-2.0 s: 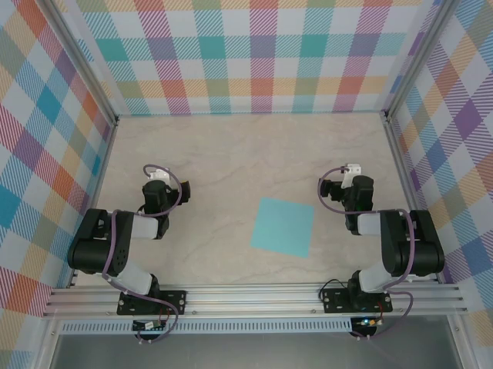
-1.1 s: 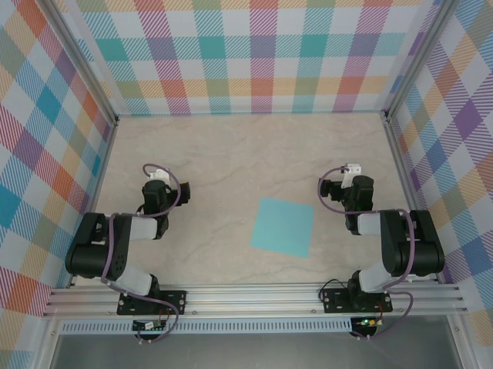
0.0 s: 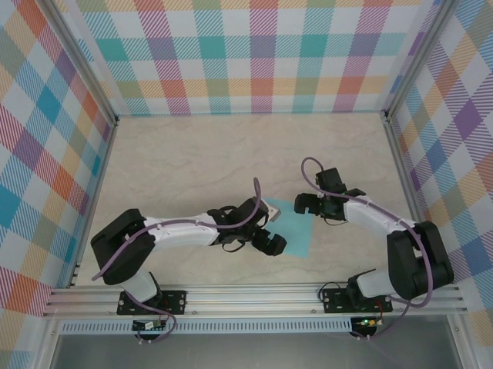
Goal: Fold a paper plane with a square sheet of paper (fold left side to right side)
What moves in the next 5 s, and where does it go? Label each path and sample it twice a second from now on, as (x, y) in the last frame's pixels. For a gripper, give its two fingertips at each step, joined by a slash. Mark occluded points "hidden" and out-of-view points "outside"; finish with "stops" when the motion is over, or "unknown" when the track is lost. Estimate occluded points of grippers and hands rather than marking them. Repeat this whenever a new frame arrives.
light blue paper sheet: (283, 227) (283, 227) (283, 226) (281, 223) (285, 208) (279, 175) (272, 173) (270, 178) (266, 187) (259, 194) (253, 201)
robot's left gripper: (261, 232)/(282, 245) (261, 237)/(281, 249) (261, 238)/(282, 250) (260, 237)/(281, 250) (228, 200)/(250, 204) (231, 183)/(243, 185) (247, 179)/(254, 182) (250, 180)/(250, 180) (237, 200)/(237, 200) (231, 209)/(231, 209) (232, 206)/(232, 206)
robot's right gripper: (299, 206)/(325, 210) (291, 213)/(316, 214) (284, 219)/(309, 219) (280, 225)/(294, 226) (286, 210)/(292, 212) (285, 177)/(287, 177) (278, 178)/(279, 177) (276, 175)/(282, 176) (287, 185)/(308, 188) (278, 199)/(280, 200) (270, 200)/(272, 201)

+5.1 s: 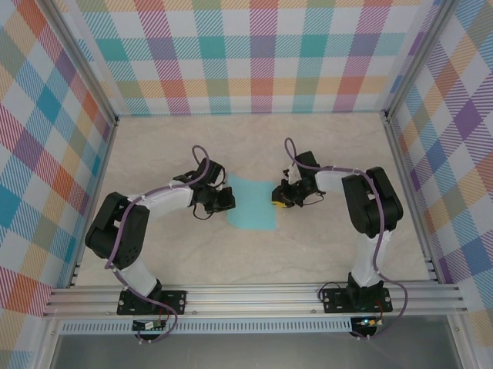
light blue paper sheet: (252, 202) (262, 201) stops
robot's left gripper: (232, 206)/(233, 206) (249, 194)/(259, 192) (256, 203)/(268, 200) (259, 203)/(267, 201) (260, 204)/(266, 202) (253, 203)/(264, 200) (246, 208)/(258, 204) stops
robot's right gripper: (271, 202)/(273, 203) (271, 202)/(273, 203) (271, 202)/(273, 203) (272, 183)/(278, 187) (264, 190)/(268, 193) (269, 195)/(269, 195) (273, 199)/(273, 199) (276, 194)/(283, 198) (291, 198)/(300, 201) (290, 199)/(298, 202) (276, 206)/(277, 206)

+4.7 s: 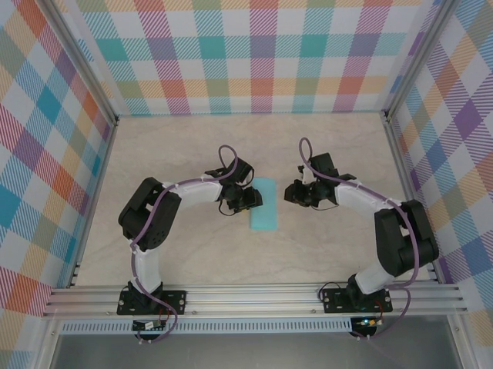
robot's left gripper: (249, 208)/(259, 205) (249, 208)/(259, 205) (249, 208)/(259, 205) (249, 208)/(259, 206) (249, 208)/(259, 206) (249, 208)/(259, 206) (246, 205)/(259, 202) (263, 198)/(270, 196) (260, 207)/(265, 206) (253, 210)/(258, 208) (250, 203)/(254, 202)
robot's right gripper: (284, 198)/(288, 199) (276, 204)/(277, 205) (284, 194)/(286, 194) (278, 201)/(279, 201) (274, 201)/(275, 202) (272, 207)/(272, 207) stops

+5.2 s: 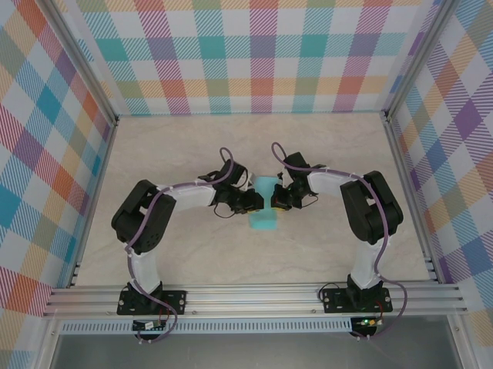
robot's left gripper: (259, 209)/(263, 208) (260, 218)/(263, 217) (254, 232)/(257, 232) (258, 217)/(261, 217) (261, 210)/(264, 210) (259, 212)/(261, 211) (259, 212)/(262, 212) (259, 212)/(262, 211) (256, 206)/(259, 205) (253, 192)/(256, 191) (251, 180)/(253, 179)
robot's right gripper: (272, 208)/(273, 208) (272, 208)/(272, 208) (271, 208)/(272, 208) (271, 208)/(272, 208) (271, 208)/(271, 208) (271, 207)/(271, 207) (271, 215)/(271, 215) (273, 224)/(273, 224) stops

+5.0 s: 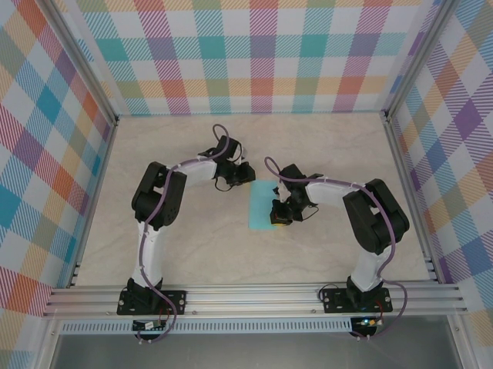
robot's left gripper: (251, 180)/(254, 179) (241, 172)/(244, 170) (229, 203)/(234, 202) (239, 211)/(250, 213) (267, 221)/(282, 234) (265, 217)/(279, 231) (271, 223)/(271, 223) (272, 225)/(272, 225) (264, 220)/(264, 220) (258, 217)/(258, 217) (256, 213)/(256, 213)
robot's right gripper: (273, 225)/(273, 225) (272, 223)/(274, 223) (273, 197)/(287, 201) (269, 201)/(277, 205) (267, 193)/(272, 196) (267, 193)/(272, 197) (267, 193)/(272, 197) (273, 183)/(282, 190) (292, 196)/(298, 200) (278, 221)/(279, 222) (275, 226)/(276, 226)

